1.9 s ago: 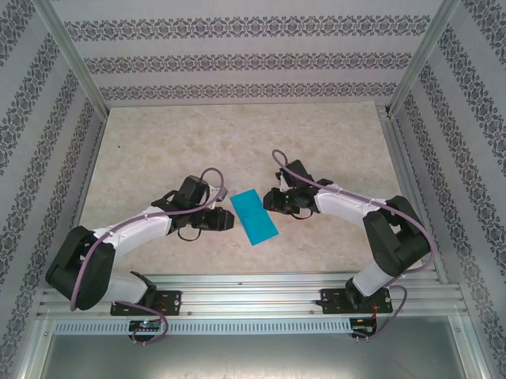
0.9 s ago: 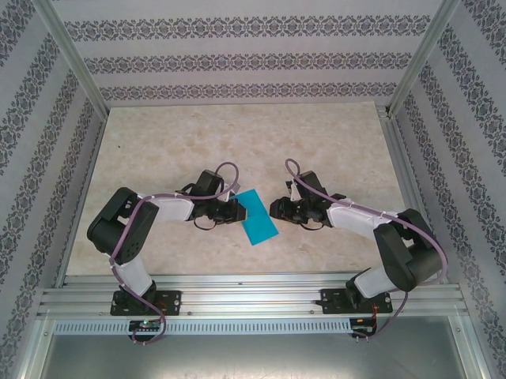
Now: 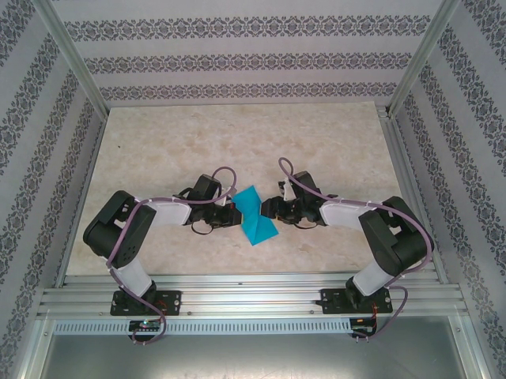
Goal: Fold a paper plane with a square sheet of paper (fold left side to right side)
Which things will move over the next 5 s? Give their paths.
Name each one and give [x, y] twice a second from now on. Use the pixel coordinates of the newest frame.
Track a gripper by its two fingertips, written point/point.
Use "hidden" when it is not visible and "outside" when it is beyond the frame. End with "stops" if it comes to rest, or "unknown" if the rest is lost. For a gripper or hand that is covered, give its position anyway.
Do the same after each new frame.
blue paper sheet: [253, 215] [260, 197] [267, 179] [266, 166] [259, 157] [259, 154] [249, 166] [251, 194] [251, 198] stops
robot's left gripper: [243, 222]/[243, 222] [242, 222]/[243, 222] [231, 208]/[244, 205] [225, 177]/[236, 174] [252, 177]/[257, 176] [256, 177]/[256, 177] [243, 186]/[243, 186] [234, 204]/[234, 205] [246, 198]/[262, 206] [214, 199]/[232, 195] [222, 200]/[239, 194]
robot's right gripper: [260, 213]/[270, 216] [253, 210]/[260, 212] [261, 204]/[261, 204] [276, 160]/[276, 160] [263, 157]/[263, 157] [264, 156]/[265, 156] [315, 160]/[325, 163] [343, 182]/[355, 187] [320, 190]/[329, 194] [261, 191]/[270, 194] [256, 190]/[264, 192]

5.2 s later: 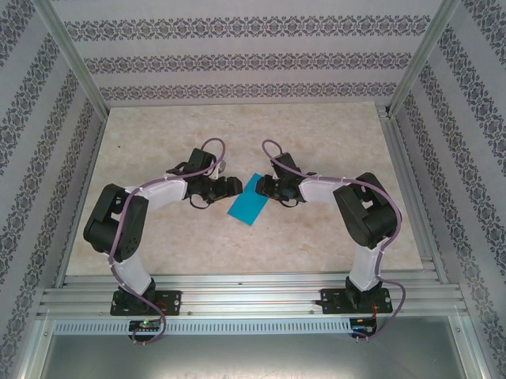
blue paper sheet: [252, 199] [252, 199] [253, 200] [255, 200] [258, 200] [261, 201] [263, 201] [263, 202] [262, 204] [260, 207] [261, 210]
robot's left gripper: [226, 197]/[241, 192] [234, 200]/[248, 196] [237, 203]/[251, 200] [244, 206]/[256, 203] [247, 203]/[258, 200] [252, 201]/[256, 199] [256, 201]/[256, 200] [255, 201]/[256, 201] [240, 191]/[252, 188] [259, 192]/[267, 191] [263, 199]/[270, 199]
robot's right gripper: [258, 189]/[266, 192] [258, 190]/[266, 192] [258, 191]/[266, 193] [258, 190]/[266, 193] [265, 185]/[276, 188] [269, 199]/[279, 199] [250, 231]/[264, 216] [250, 220]/[254, 214] [249, 221]/[249, 221] [254, 227]/[254, 227] [259, 222]/[259, 222]

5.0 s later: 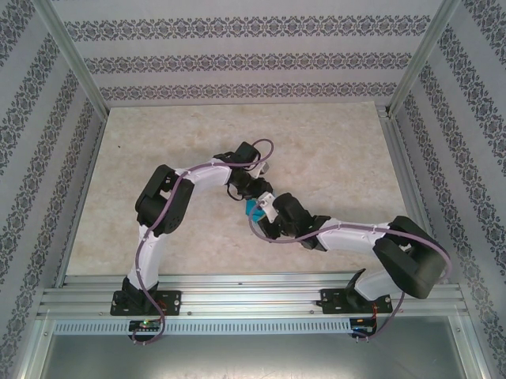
robot's left gripper: [263, 199]/[270, 199] [263, 200]/[270, 199] [263, 200]/[270, 200] [263, 200]/[270, 200] [263, 200]/[271, 200] [263, 199]/[272, 199] [251, 186]/[256, 185] [259, 210]/[262, 209] [260, 214]/[263, 214] [258, 218]/[260, 217] [258, 218]/[260, 217]
robot's right gripper: [259, 222]/[259, 222] [266, 221]/[266, 221] [268, 222]/[268, 222] [267, 220]/[267, 220] [266, 221]/[266, 221] [266, 221]/[266, 221] [266, 221]/[266, 221] [265, 221]/[265, 221] [265, 221]/[265, 221] [264, 221]/[266, 221] [266, 217]/[272, 216]

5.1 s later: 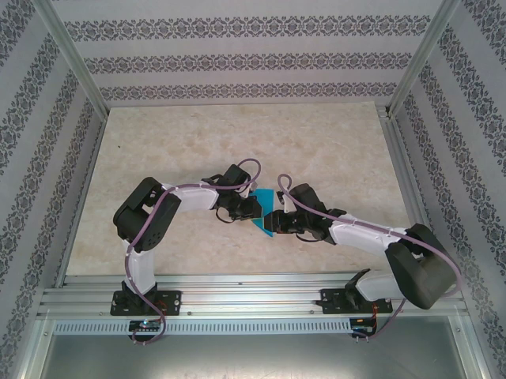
robot's left gripper: [258, 218]/[260, 217] [258, 218]/[260, 217] [258, 218]/[260, 217] [258, 218]/[260, 217] [257, 217]/[261, 216] [256, 204]/[259, 204] [263, 223]/[265, 222] [263, 226]/[264, 226] [261, 225]/[263, 225] [246, 211]/[249, 210] [231, 198]/[233, 198]
robot's right gripper: [263, 224]/[268, 224] [261, 230]/[266, 231] [260, 234]/[265, 235] [260, 238]/[265, 239] [264, 238]/[266, 239] stops

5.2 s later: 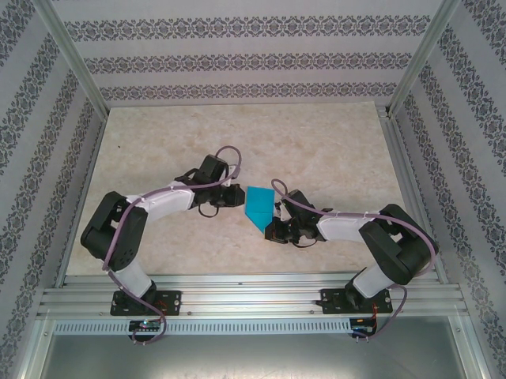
robot's left gripper: [242, 200]/[244, 200] [256, 217]/[257, 217] [256, 217]/[257, 217] [256, 217]/[257, 217] [257, 217]/[257, 217] [256, 216]/[258, 216] [245, 196]/[254, 195] [239, 207]/[250, 204] stops
robot's right gripper: [266, 238]/[266, 238] [267, 237]/[267, 238] [264, 224]/[264, 224] [260, 229]/[260, 229] [271, 234]/[271, 234] [291, 242]/[291, 243] [274, 217]/[282, 219] [271, 218]/[278, 219] [274, 218]/[279, 219] [268, 209]/[276, 210] [268, 213]/[270, 214]

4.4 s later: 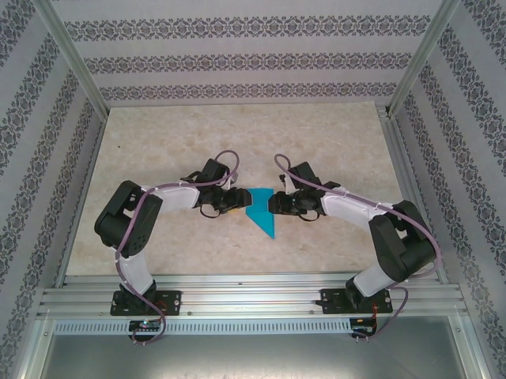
robot's left gripper: [239, 208]/[251, 204] [239, 208]/[251, 204] [240, 209]/[252, 204] [247, 208]/[258, 204] [257, 206]/[258, 206] [258, 204]/[260, 204] [258, 203]/[260, 203] [250, 204]/[261, 201] [235, 188]/[250, 183] [253, 206]/[259, 204] [262, 208]/[269, 206]
robot's right gripper: [270, 208]/[278, 209] [267, 213]/[271, 213] [270, 214]/[270, 214] [273, 216]/[273, 216] [271, 208]/[278, 209] [260, 226]/[269, 222] [262, 226]/[269, 223] [266, 221]/[267, 221] [268, 225]/[270, 224] stops

